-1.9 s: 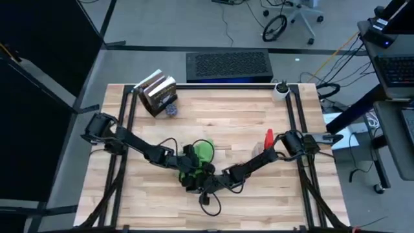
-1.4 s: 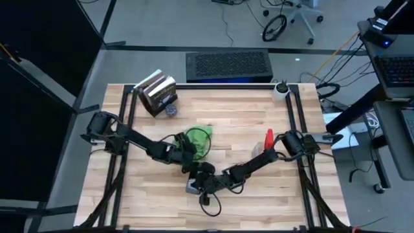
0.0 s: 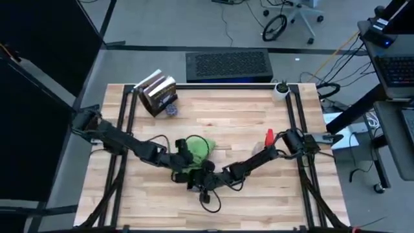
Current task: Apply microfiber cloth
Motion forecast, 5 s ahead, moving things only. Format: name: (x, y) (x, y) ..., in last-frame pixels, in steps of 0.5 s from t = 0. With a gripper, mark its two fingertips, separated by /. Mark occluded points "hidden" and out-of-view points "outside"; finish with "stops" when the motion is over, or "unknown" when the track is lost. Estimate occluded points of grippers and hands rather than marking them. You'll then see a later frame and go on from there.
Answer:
green microfiber cloth: (197, 155) (182, 176) (185, 188) (189, 195) (192, 201) (191, 200) (194, 195) (194, 196) (194, 196) (194, 196) (179, 189)
left gripper: (193, 162)/(193, 165) (179, 177)/(178, 180) (183, 184)/(183, 187) (188, 189)/(187, 191) (192, 193)/(191, 195) (192, 190)/(190, 193) (195, 185)/(193, 188) (195, 187)/(194, 189) (195, 189)/(194, 191) (195, 190)/(193, 193) (180, 183)/(178, 186)

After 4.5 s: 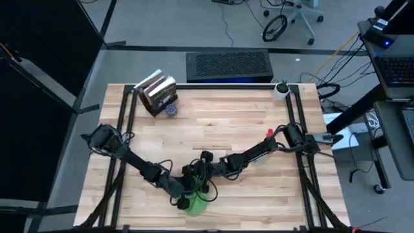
green microfiber cloth: (194, 196) (179, 189) (165, 161) (162, 160) (171, 159) (171, 159) (178, 160) (180, 161) (179, 163) stops
pink smartphone: (193, 179) (192, 178) (191, 178) (191, 178) (192, 178) (192, 178) (195, 179) (198, 179) (203, 174) (207, 167) (209, 163)
left gripper: (195, 190)/(193, 193) (180, 183)/(178, 186) (165, 161)/(163, 163) (166, 159)/(165, 161) (177, 160)/(177, 162) (183, 165)/(181, 171) (192, 170)/(189, 175) (192, 172)/(190, 175) (187, 169)/(185, 173) (182, 168)/(180, 171) (182, 168)/(180, 171)
right gripper: (192, 173)/(193, 178) (190, 172)/(193, 177) (189, 170)/(193, 176) (190, 168)/(196, 178) (202, 174)/(206, 186) (200, 175)/(204, 187) (199, 176)/(204, 186) (201, 177)/(203, 183) (204, 170)/(206, 174) (206, 160)/(209, 163) (207, 153)/(210, 156)

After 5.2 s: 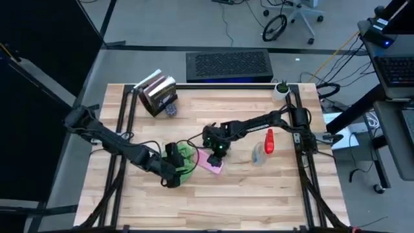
left gripper: (182, 168)/(180, 171) (182, 168)/(180, 171) (178, 166)/(177, 168) (180, 161)/(178, 166) (192, 151)/(191, 159) (201, 153)/(197, 165) (202, 161)/(196, 175) (205, 152)/(201, 166) (207, 143)/(205, 156) (208, 142)/(207, 155) (207, 159)/(204, 171)
right gripper: (206, 152)/(210, 155) (205, 151)/(212, 156) (207, 144)/(215, 151) (211, 137)/(217, 148) (229, 121)/(227, 133) (226, 142)/(223, 154) (208, 148)/(215, 159) (209, 154)/(217, 164) (210, 160)/(218, 168) (212, 162)/(219, 168) (212, 164)/(219, 170)

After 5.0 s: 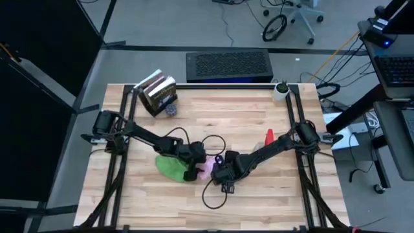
pink smartphone: (210, 166) (211, 166) (212, 168) (213, 168) (213, 169) (213, 169) (214, 168) (215, 167) (214, 164) (214, 160) (213, 152)
left gripper: (207, 159)/(204, 171) (203, 148)/(201, 161) (206, 155)/(203, 167) (207, 158)/(202, 172) (208, 157)/(203, 171) (211, 157)/(207, 170) (214, 159)/(211, 169) (215, 162)/(213, 169) (213, 164)/(213, 170) (211, 161)/(212, 167) (210, 153)/(211, 158)
right gripper: (212, 164)/(219, 170) (213, 163)/(218, 171) (214, 164)/(217, 173) (216, 166)/(217, 175) (216, 167)/(216, 175) (215, 168)/(216, 175) (215, 167)/(216, 175) (216, 165)/(217, 174) (223, 154)/(223, 167) (243, 131)/(243, 146) (267, 119)/(265, 135)

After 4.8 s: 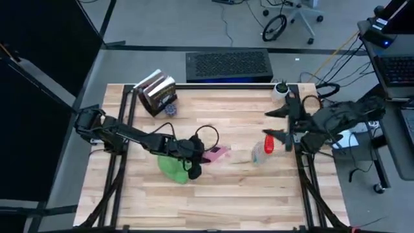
pink smartphone: (213, 155) (213, 147) (213, 144) (215, 137) (217, 130) (229, 125) (243, 121) (256, 117) (260, 117) (264, 118) (265, 118)
left gripper: (210, 156)/(211, 161) (211, 149)/(212, 154) (211, 145)/(213, 151) (213, 140)/(214, 145) (215, 134)/(217, 138) (228, 129)/(229, 133) (242, 124)/(244, 128) (256, 119)/(258, 123) (260, 119)/(262, 123) (264, 120)/(266, 124) (265, 120)/(267, 124)
right gripper: (264, 114)/(262, 131) (272, 127)/(270, 142) (272, 134)/(271, 150) (274, 134)/(273, 151) (271, 134)/(269, 152) (269, 134)/(266, 153) (268, 133)/(264, 153) (267, 133)/(263, 153) (266, 135)/(263, 154) (266, 138)/(264, 155) (266, 138)/(264, 155)

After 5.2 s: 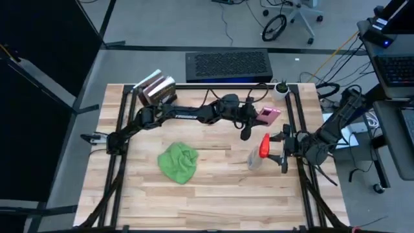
pink smartphone: (265, 118) (265, 118) (263, 112) (260, 106) (257, 100) (240, 119) (228, 152) (224, 155) (222, 158) stops
left gripper: (265, 120)/(267, 124) (267, 119)/(269, 123) (263, 113)/(265, 118) (259, 108)/(261, 112) (255, 102)/(257, 107) (235, 119)/(236, 124) (224, 151)/(224, 156) (221, 153)/(221, 159) (218, 155)/(218, 161) (218, 153)/(219, 162) (217, 147)/(218, 160)
right gripper: (266, 138)/(264, 155) (266, 139)/(264, 155) (267, 139)/(266, 155) (268, 139)/(267, 155) (268, 139)/(269, 155) (271, 135)/(273, 151) stops

